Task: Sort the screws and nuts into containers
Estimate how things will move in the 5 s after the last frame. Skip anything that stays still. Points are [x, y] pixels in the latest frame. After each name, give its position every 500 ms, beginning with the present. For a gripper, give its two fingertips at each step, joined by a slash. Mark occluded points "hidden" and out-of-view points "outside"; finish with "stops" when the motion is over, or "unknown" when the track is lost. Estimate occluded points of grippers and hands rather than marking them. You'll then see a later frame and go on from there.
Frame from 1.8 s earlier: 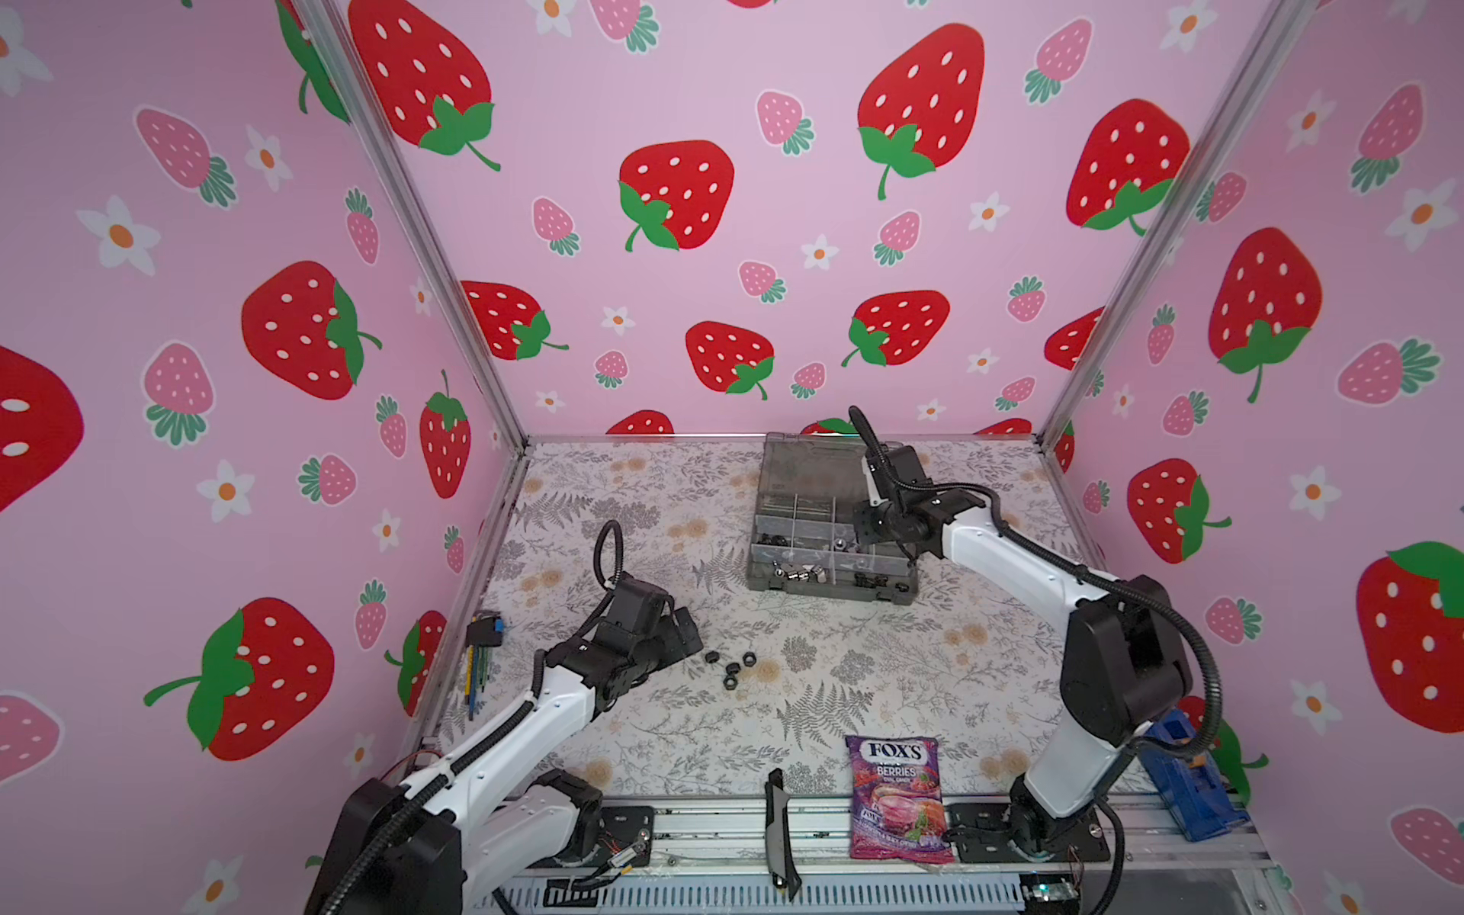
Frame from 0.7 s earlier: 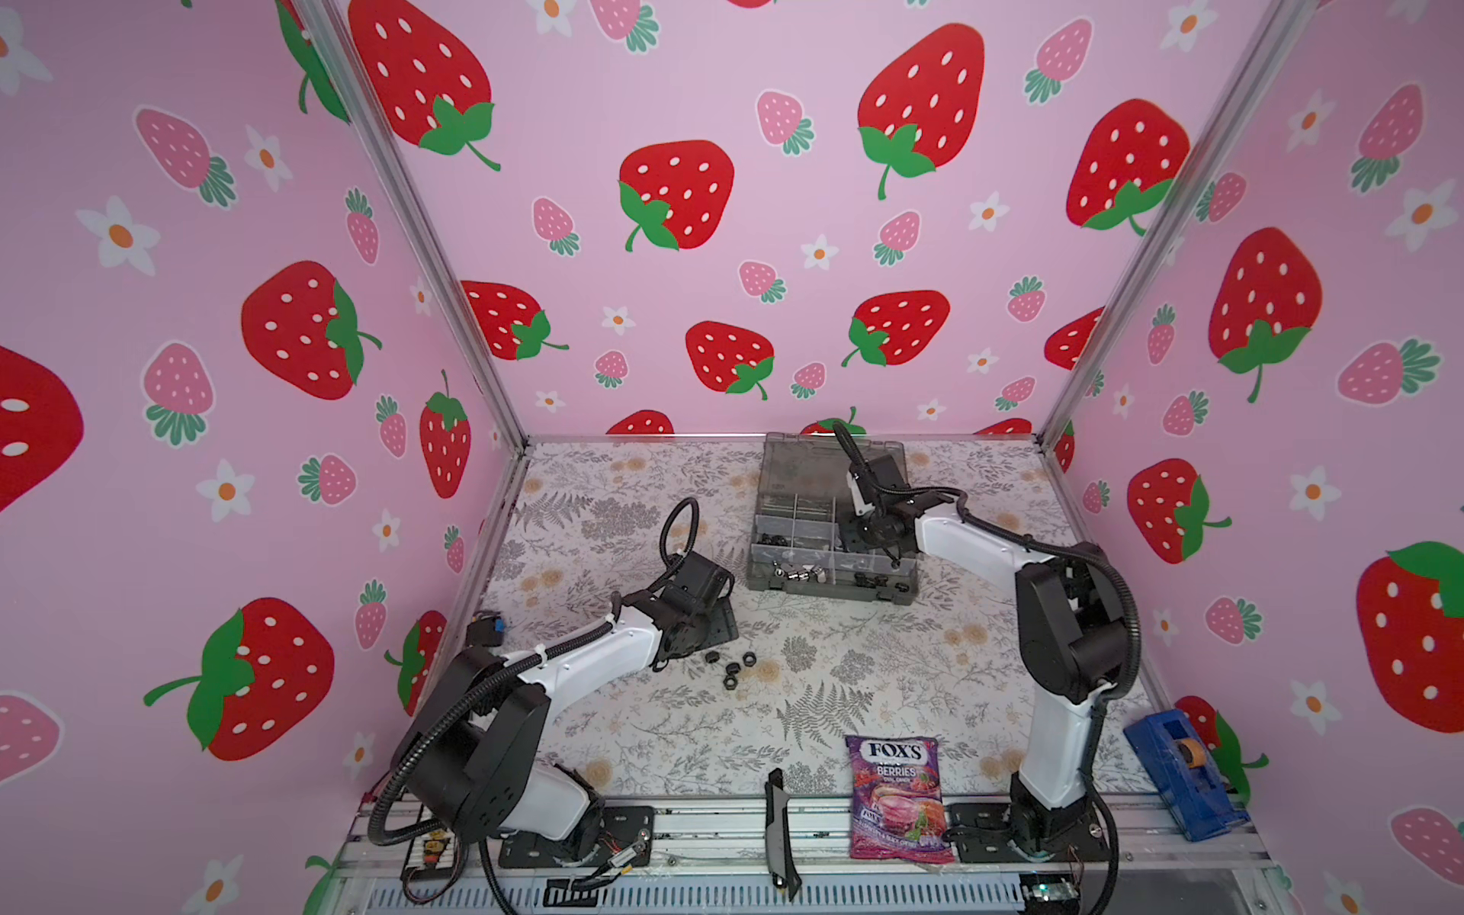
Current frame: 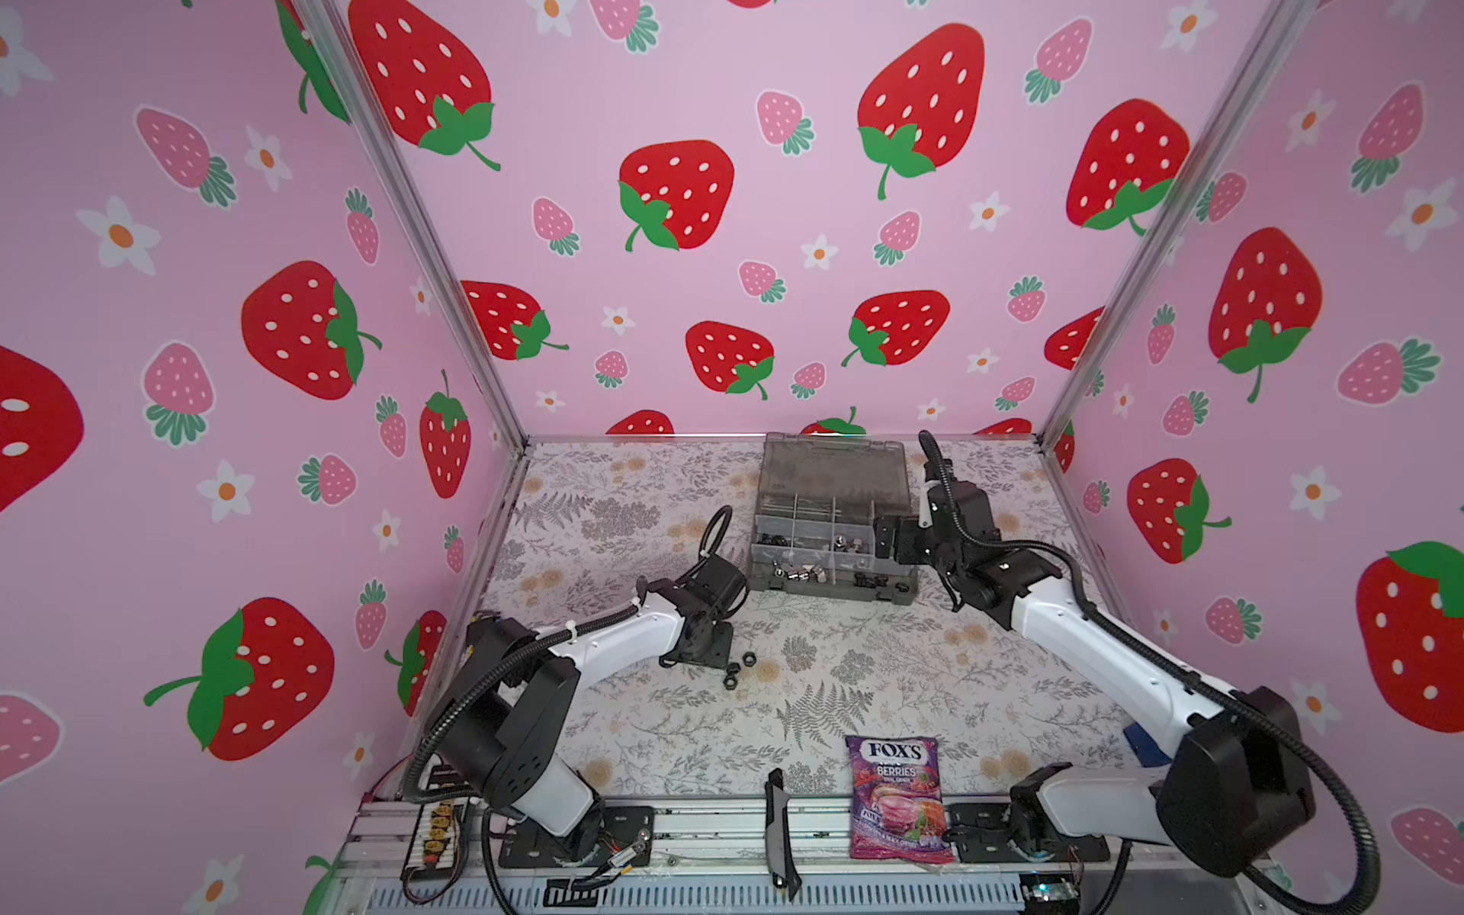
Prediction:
robot's left gripper: [684, 646]/[718, 652] [693, 647]/[722, 656] [684, 648]/[714, 655] [695, 652]/[719, 657] [701, 654]/[715, 656] [699, 649]/[711, 652] [756, 556]/[768, 557] [804, 523]/[815, 525] [809, 520]/[826, 522] [774, 517]/[812, 518] [652, 573]/[708, 556]
robot's right gripper: [878, 519]/[932, 525] [893, 510]/[948, 520] [891, 513]/[946, 523] [891, 513]/[946, 523] [891, 513]/[946, 523] [891, 514]/[945, 525] [896, 526]/[950, 539] [900, 525]/[954, 539] [901, 525]/[955, 540] [888, 533]/[938, 544] [787, 609]/[820, 601]

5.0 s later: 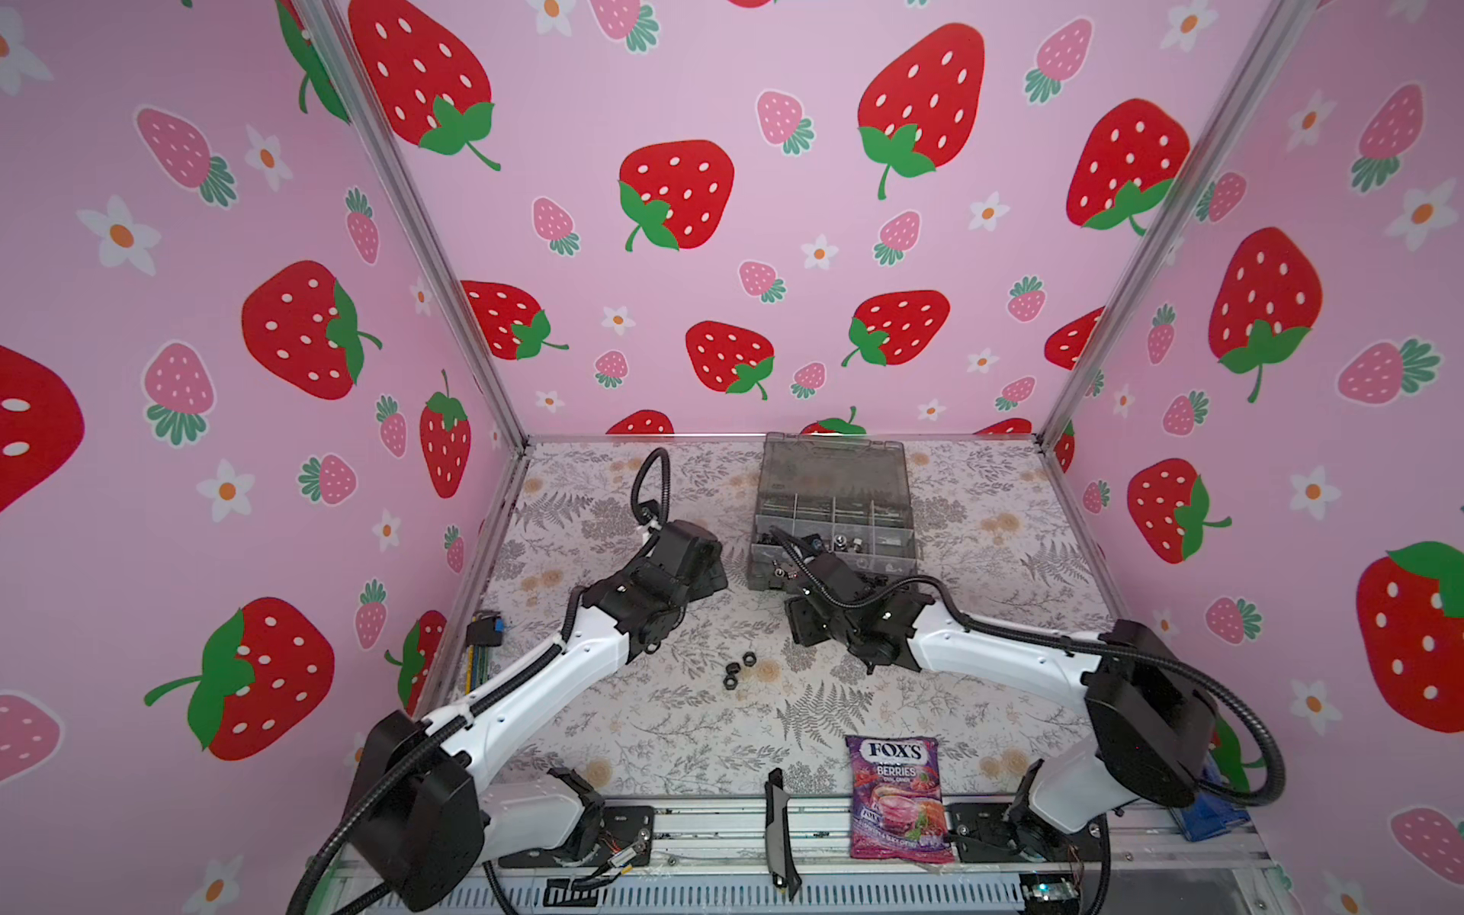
black nut 2: [748, 659] [748, 659] hidden hidden hidden hidden hidden hidden hidden hidden [817, 542]
robot's left gripper: [652, 573]/[708, 556] [589, 618]/[640, 584] [590, 623]/[639, 588] stops
robot's right gripper: [787, 609]/[820, 601] [749, 654]/[773, 642] [743, 663]/[760, 652] [743, 661]/[753, 655] [751, 656]/[760, 651] [802, 559]/[813, 557] [814, 526]/[824, 525] [815, 532]/[828, 531] [816, 531]/[834, 529] [787, 591]/[804, 584] [742, 664]/[757, 650]

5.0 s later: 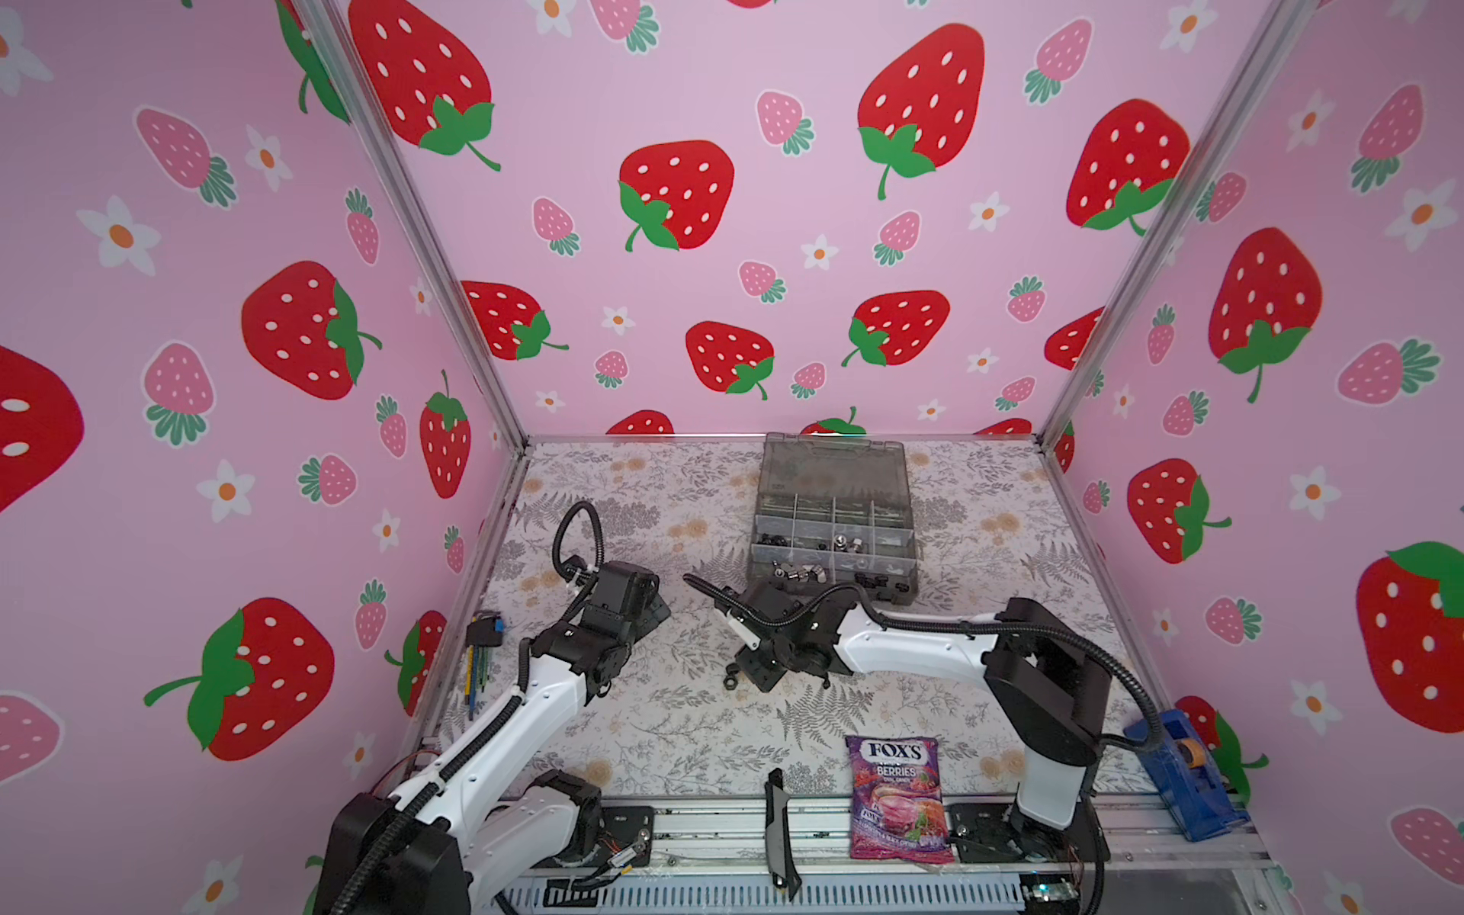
black nut 3: [732, 668] hidden hidden hidden hidden hidden hidden hidden hidden hidden [810, 540]
robot's right gripper: [742, 664]/[757, 650] [730, 667]/[745, 652] [730, 671]/[744, 656] [728, 669]/[740, 657] [731, 661]/[734, 657] [777, 564]/[782, 562] [809, 524]/[814, 523] [802, 534]/[813, 532] [803, 534]/[820, 530] [773, 568]/[795, 559] [730, 644]/[752, 628]

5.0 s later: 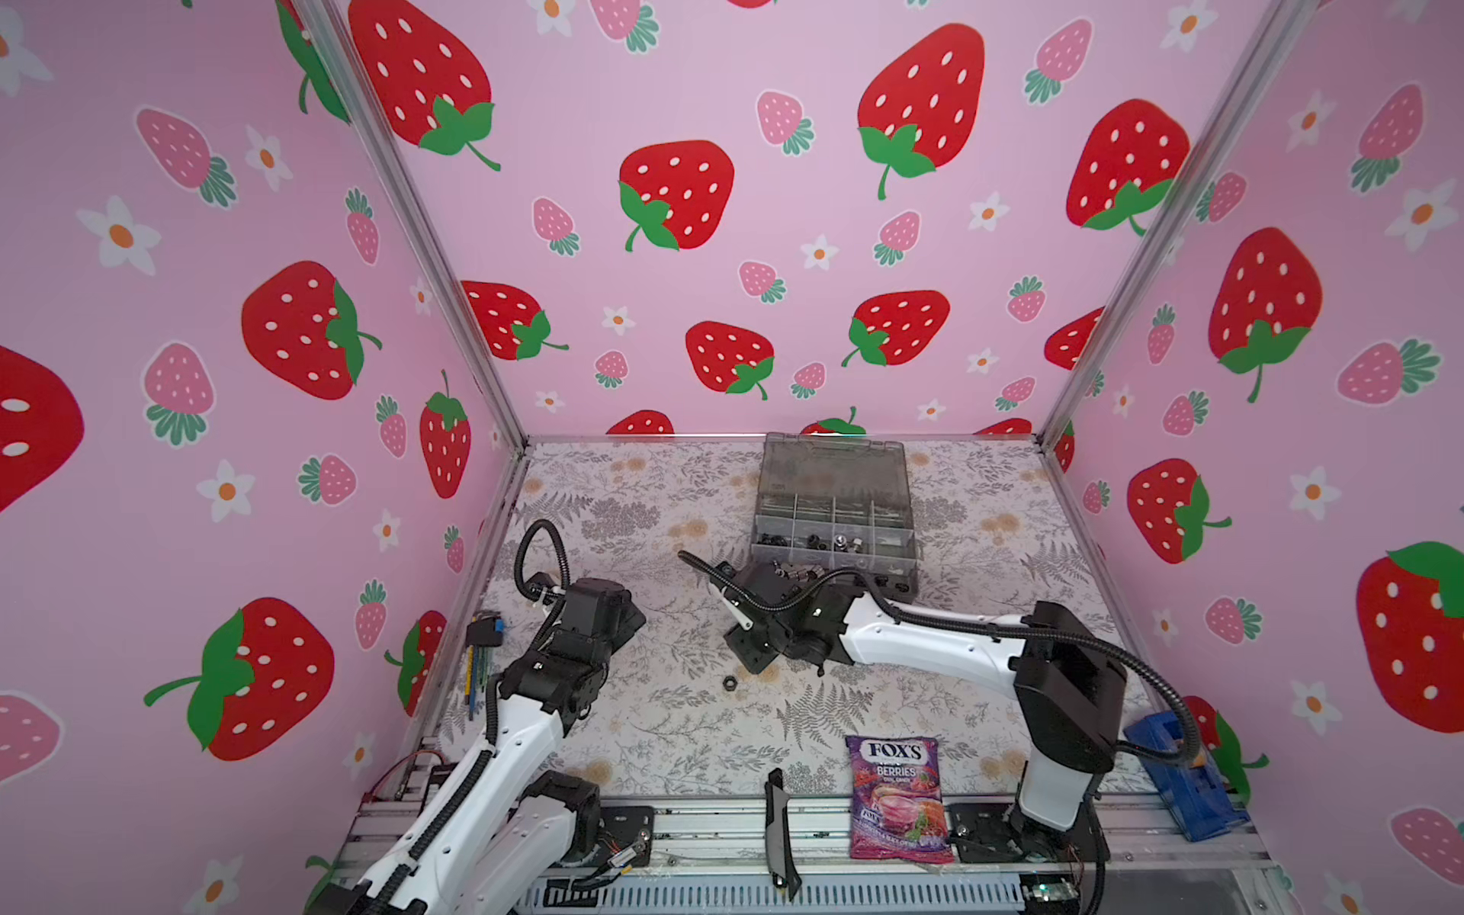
robot's right gripper: [730, 644]/[752, 628] [722, 680]/[743, 659] [724, 694]/[743, 673] [727, 686]/[737, 675] [731, 681]/[738, 673] [768, 580]/[777, 575] [807, 526]/[816, 523] stops

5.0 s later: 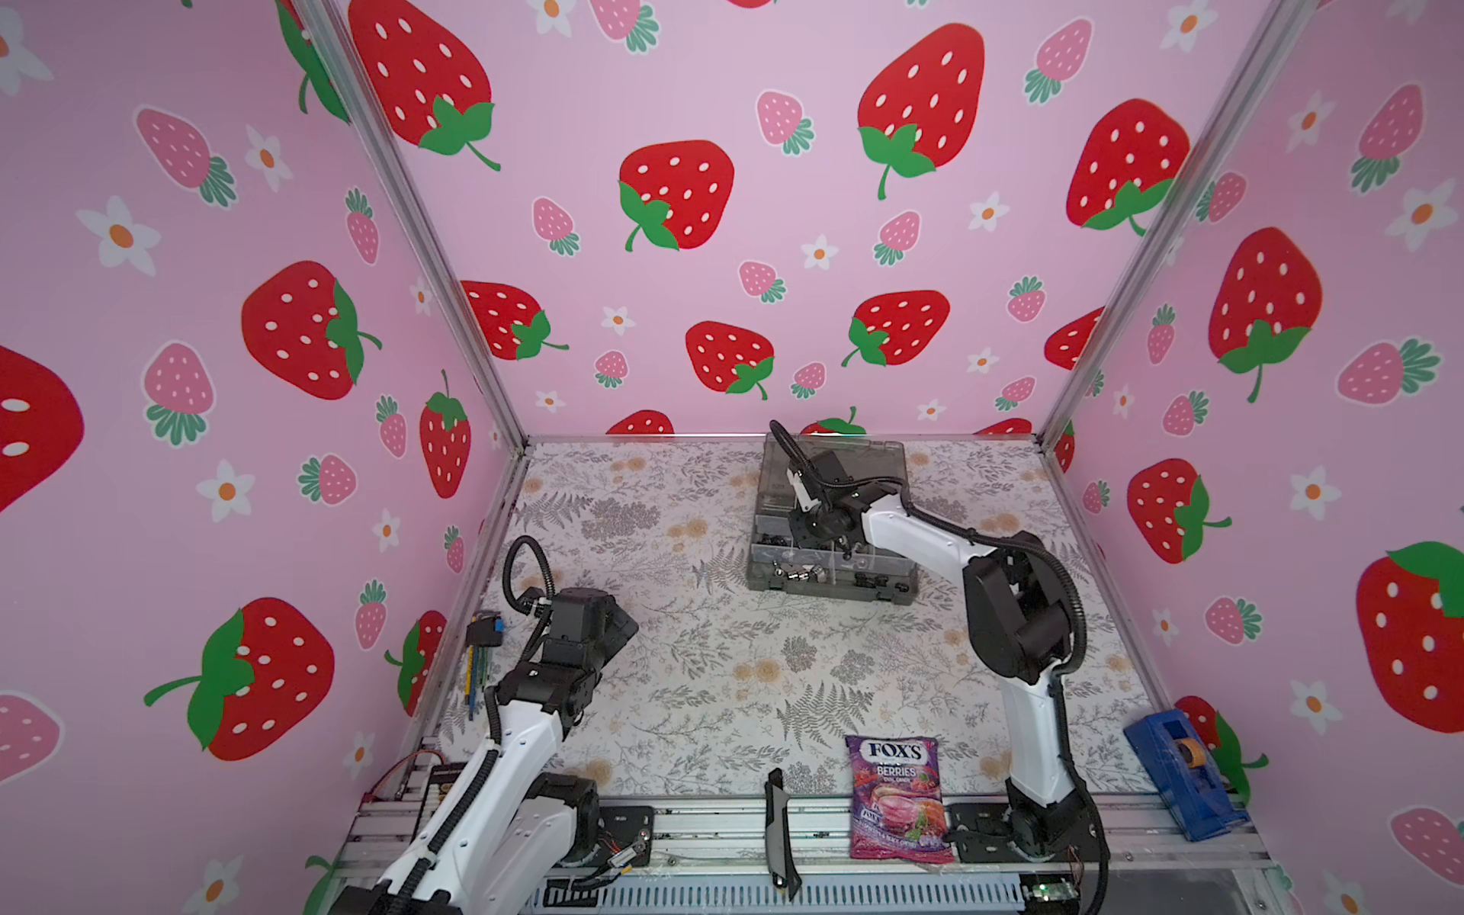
robot's left gripper: [572, 654]/[614, 611] [569, 653]/[612, 610] [555, 643]/[599, 600] [533, 642]/[583, 604] [527, 620]/[586, 595] [550, 599]/[608, 588] [568, 584]/[623, 577] [586, 569]/[639, 567] stops
robot's right gripper: [796, 527]/[811, 523] [808, 519]/[828, 515] [875, 514]/[931, 514] [965, 540]/[1024, 556] [992, 561]/[1051, 583] [1013, 561]/[1072, 588] [1018, 568]/[1077, 597] [1014, 567]/[1072, 595] [983, 567]/[1042, 581] [967, 547]/[1023, 551] [967, 551]/[1023, 557]

